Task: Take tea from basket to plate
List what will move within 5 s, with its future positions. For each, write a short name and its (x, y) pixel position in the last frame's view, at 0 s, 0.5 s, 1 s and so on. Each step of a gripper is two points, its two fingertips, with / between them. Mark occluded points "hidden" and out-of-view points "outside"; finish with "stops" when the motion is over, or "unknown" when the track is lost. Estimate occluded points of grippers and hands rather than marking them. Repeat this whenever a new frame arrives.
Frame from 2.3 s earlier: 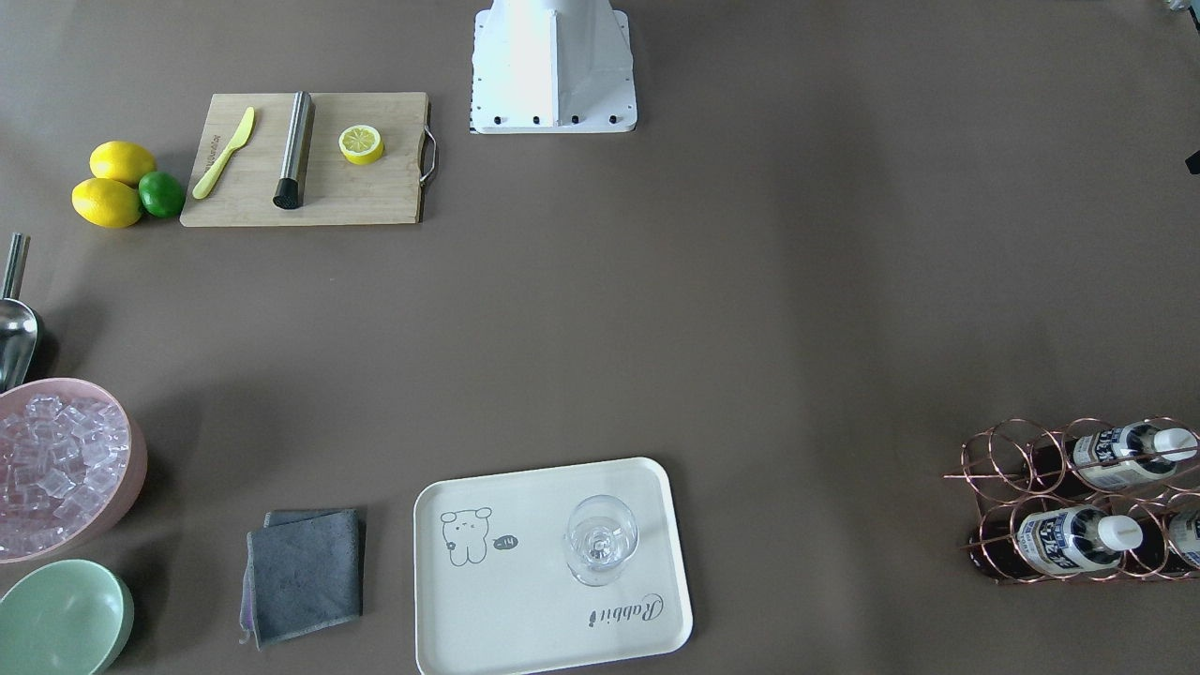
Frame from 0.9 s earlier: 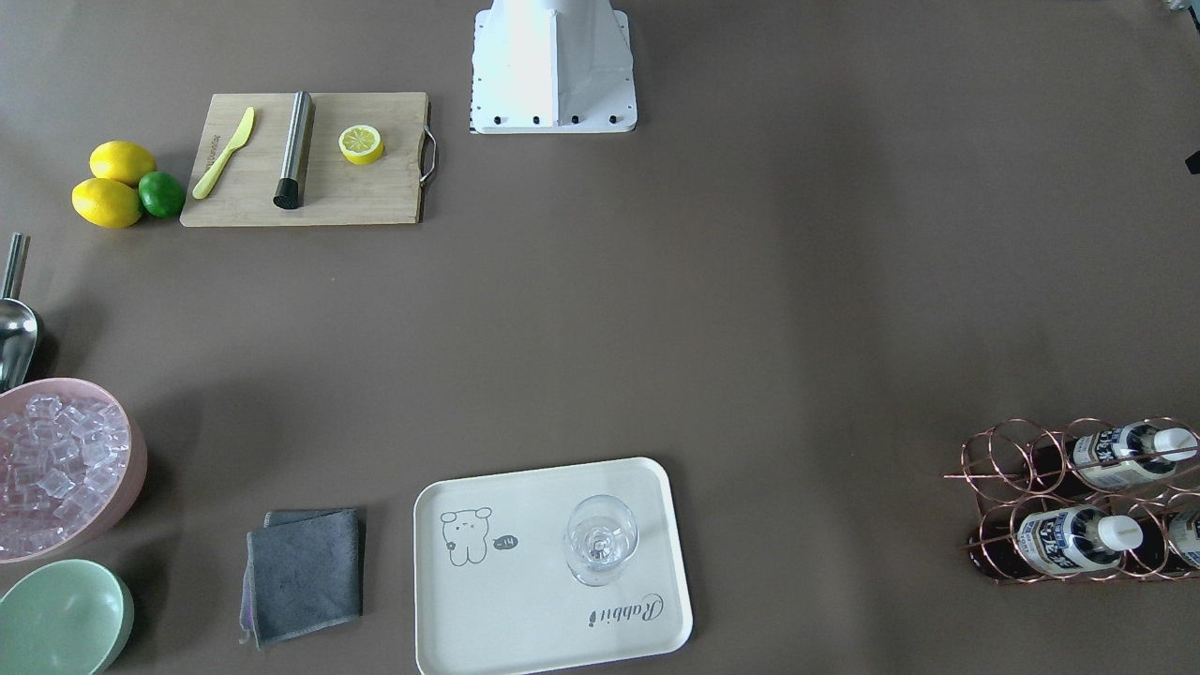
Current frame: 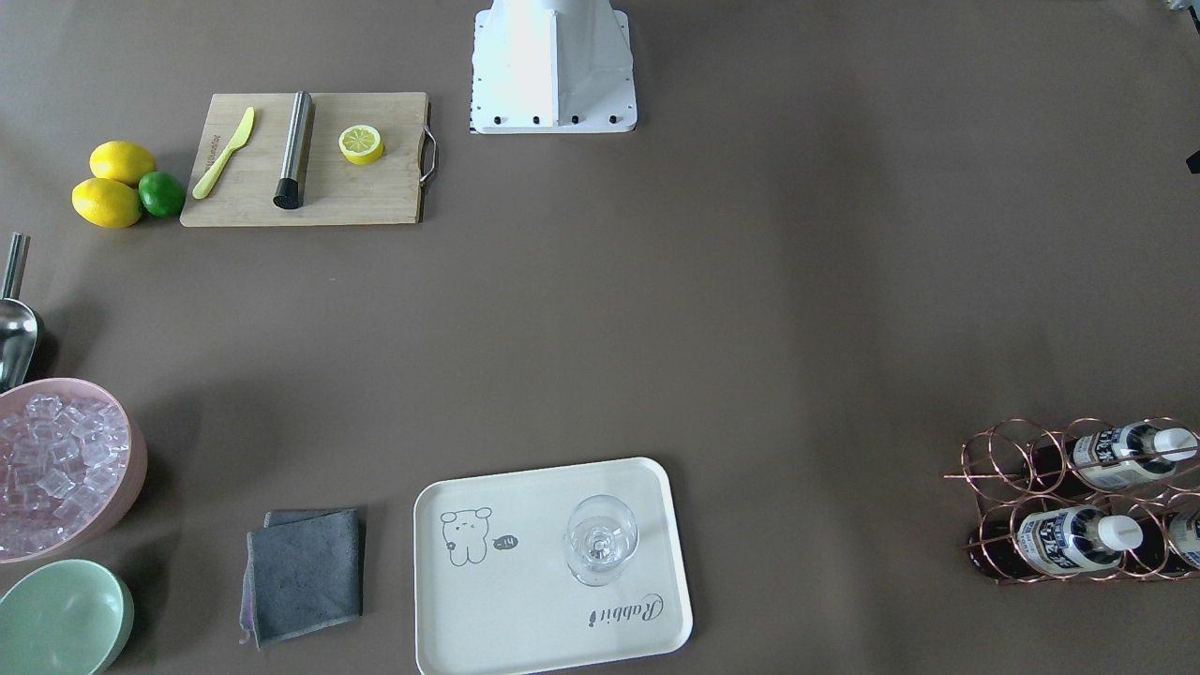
copper wire basket: (1095, 502) (1095, 502) (1095, 502) (1095, 502) (1095, 502) (1095, 502) (1095, 502) (1095, 502) (1095, 499) (1093, 486) (1028, 452)
tea bottle with white cap: (1052, 542) (1052, 542) (1052, 542) (1052, 542) (1052, 542) (1052, 542) (1052, 542) (1052, 542) (1052, 540) (1051, 531) (983, 497)
tea bottle with white cap: (1114, 458) (1114, 458) (1114, 458) (1114, 458) (1114, 458) (1114, 458) (1114, 458) (1114, 458) (1113, 455) (1110, 443) (1043, 410)
tea bottle with white cap: (1191, 538) (1191, 538) (1191, 538) (1191, 538) (1191, 538) (1191, 538) (1191, 538) (1191, 538) (1190, 535) (1189, 520) (1123, 484)
robot's left gripper: outside outside outside outside outside outside outside outside outside outside (1169, 339)/(1189, 359)

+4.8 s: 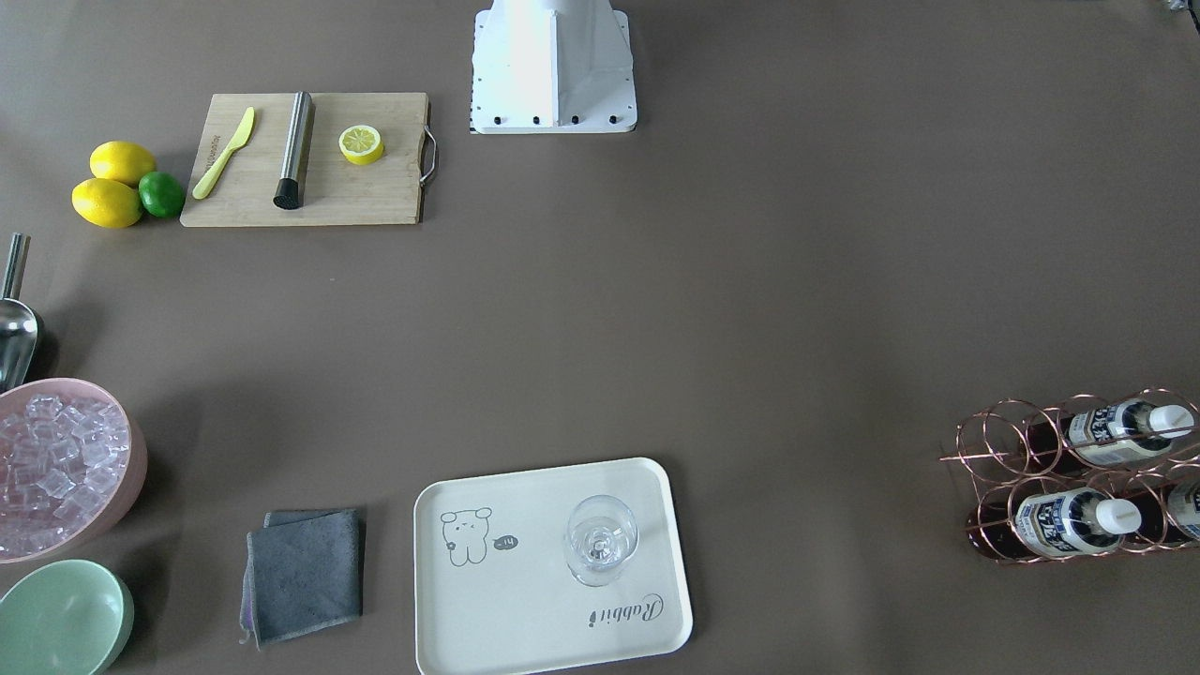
copper wire basket: (1091, 478) (913, 404) (735, 329) (565, 258) (543, 245) (521, 232) (530, 225) (542, 219) stops
tea bottle with white cap: (1050, 525) (860, 446) (671, 366) (490, 290) (468, 273) (446, 257) (456, 251) (469, 248) stops
tea bottle with white cap: (1108, 435) (926, 364) (743, 293) (569, 224) (548, 210) (527, 196) (533, 191) stops
tea bottle with white cap: (1189, 510) (1004, 436) (820, 362) (644, 292) (617, 278) (591, 264) (599, 255) (609, 248) stops
robot's left gripper: outside (1021, 246)/(1038, 264) (759, 182)/(770, 199) (567, 140)/(570, 157) (515, 118)/(516, 135) (520, 123)/(521, 139) (533, 131)/(534, 148) stops
robot's right gripper: outside outside outside outside outside outside (1, 296)/outside (165, 306)/(108, 372) (270, 297)/(223, 373) (310, 231)/(282, 310) (341, 174)/(326, 251)

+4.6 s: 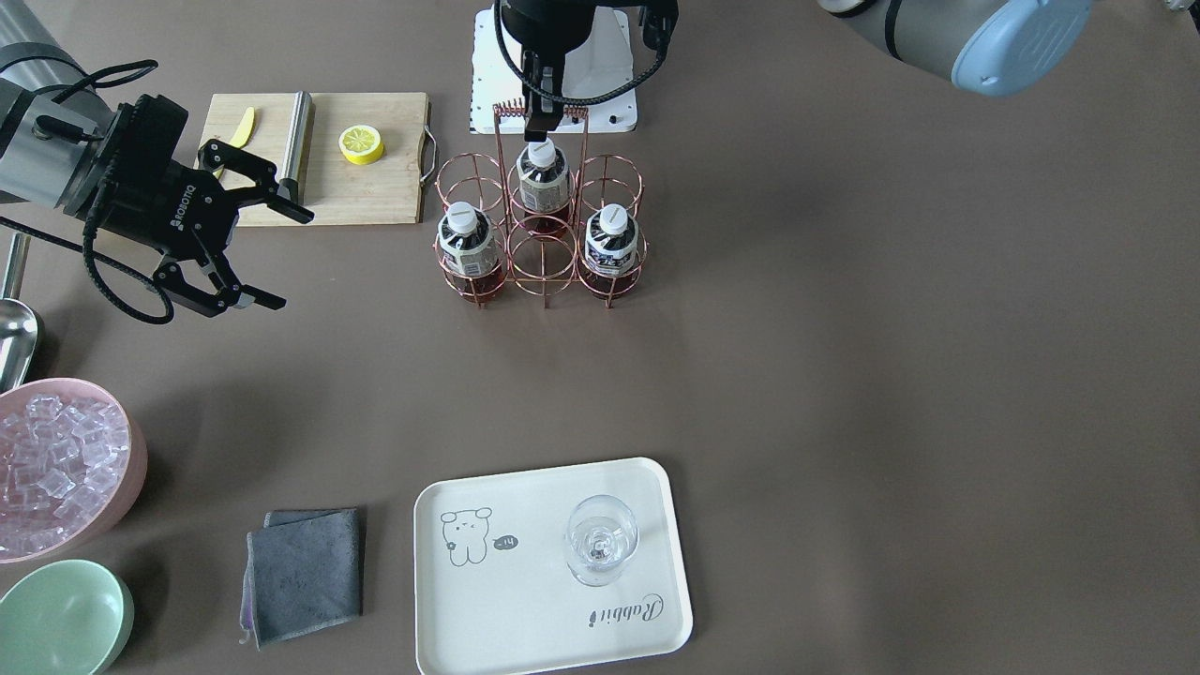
tea bottle with white cap: (469, 249) (469, 249) (469, 249) (469, 249) (469, 249) (469, 249) (465, 247) (459, 243) (461, 226) (429, 257) (401, 299)
robot's right gripper: (312, 224)/(286, 303) (348, 169)/(335, 245) (420, 145)/(414, 217) (449, 152)/(442, 222) (465, 178)/(456, 241) (475, 188)/(469, 239) (476, 202)/(473, 227) (461, 190)/(458, 216) (458, 166)/(453, 196) (405, 181)/(391, 216) (358, 340)/(332, 379)

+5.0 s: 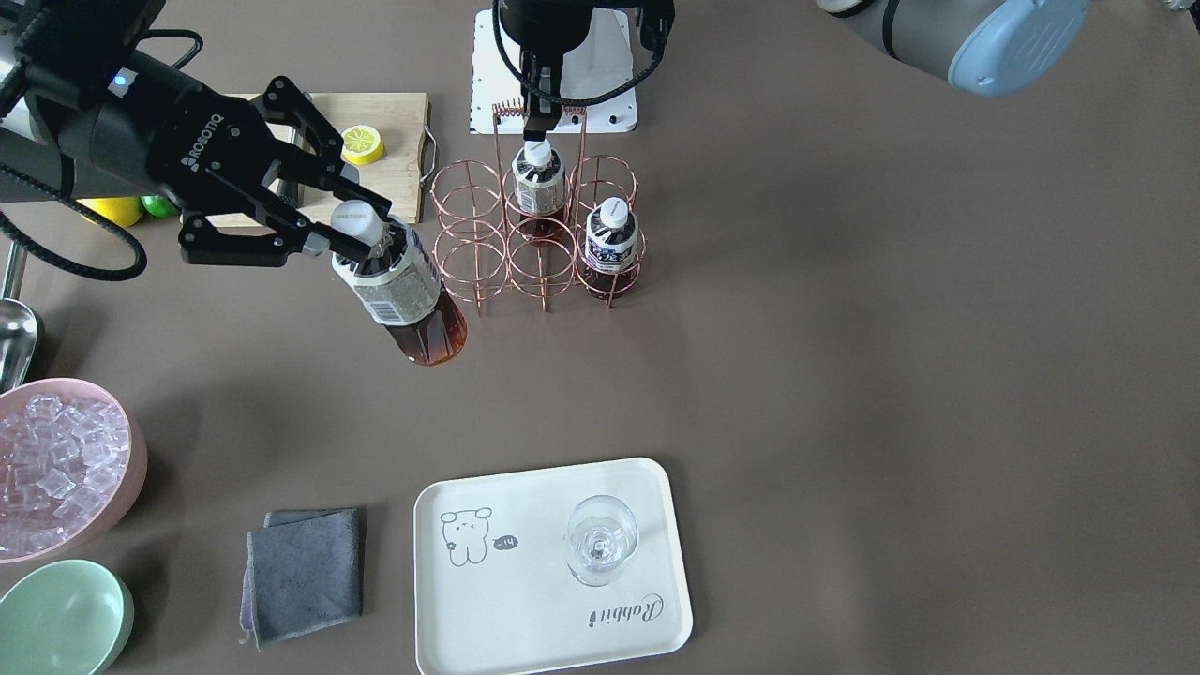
copper wire basket: (538, 223) (538, 223) (538, 223) (538, 223) (536, 226) (533, 233) (529, 239) (653, 274) (801, 315) (936, 358) (1000, 414)
tea bottle with white cap: (399, 287) (415, 426) (431, 565) (445, 579) (455, 572) (461, 566) (468, 560) stops
tea bottle with white cap: (538, 189) (538, 189) (538, 189) (538, 189) (538, 193) (538, 199) (538, 205) (662, 237) (809, 274) (945, 315) (1018, 371)
tea bottle with white cap: (609, 246) (609, 246) (609, 246) (609, 246) (609, 252) (607, 265) (606, 277) (739, 312) (899, 351) (1042, 394) (1096, 452)
robot's left gripper: (532, 127)/(533, 144) (532, 128)/(533, 145) (533, 129)/(534, 145) (532, 129)/(533, 145) (531, 127)/(531, 143) (530, 125)/(531, 142) (548, 129)/(550, 146) (621, 128)/(623, 147) (799, 176)/(804, 197) (1096, 256)/(1107, 278) outside
robot's right gripper: (362, 319)/(337, 357) (365, 509)/(333, 545) (430, 555)/(401, 585) (465, 543)/(439, 571) (482, 528)/(457, 554) (483, 524)/(459, 551) (497, 490)/(429, 563) (485, 495)/(414, 571) (440, 488)/(369, 573) (402, 475)/(331, 559) (344, 463)/(268, 538)

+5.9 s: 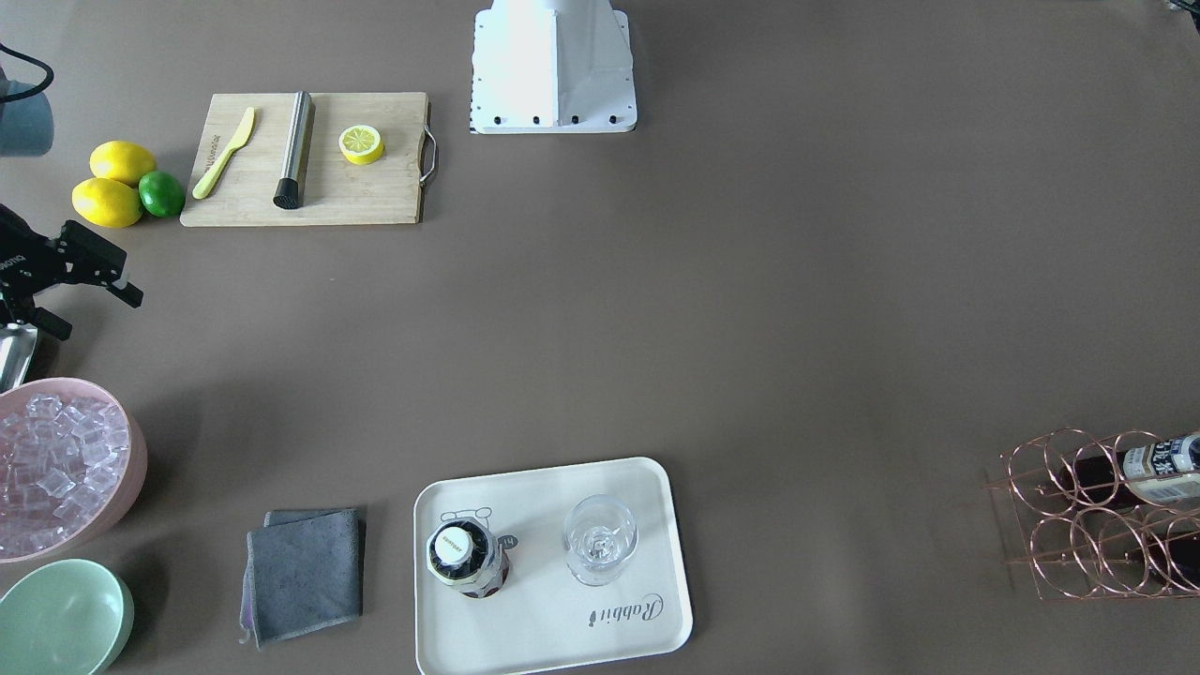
robot's right gripper: (142, 305)/(77, 336) (31, 291)/outside outside outside outside outside stops

